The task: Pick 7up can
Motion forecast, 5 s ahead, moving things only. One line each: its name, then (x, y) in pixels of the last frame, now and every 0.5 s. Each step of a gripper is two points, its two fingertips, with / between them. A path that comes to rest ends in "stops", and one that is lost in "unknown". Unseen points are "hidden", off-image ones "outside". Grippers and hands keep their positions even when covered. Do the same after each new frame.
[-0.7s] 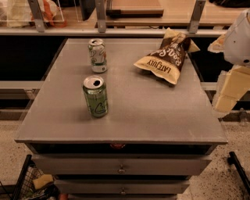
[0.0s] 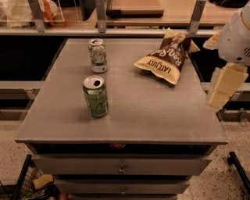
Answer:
robot gripper: (211, 109)/(204, 46) (184, 93)/(184, 36) (173, 87)/(176, 33) (166, 82)/(170, 31) (146, 71)/(153, 25) (127, 61)/(138, 20) (124, 61)/(136, 21) (113, 66)/(127, 29) (105, 69)/(119, 37) (97, 71)/(112, 41) (90, 70)/(105, 42)

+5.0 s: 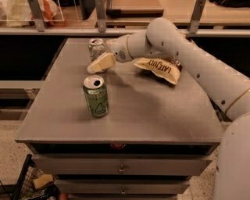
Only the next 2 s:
white and green 7up can: (98, 56) (97, 56) (97, 56) (99, 48) (103, 38)
robot gripper: (90, 70)/(105, 42) (89, 66)/(101, 46) (89, 62)/(97, 50) (91, 55)/(99, 42) (95, 45)/(103, 32)

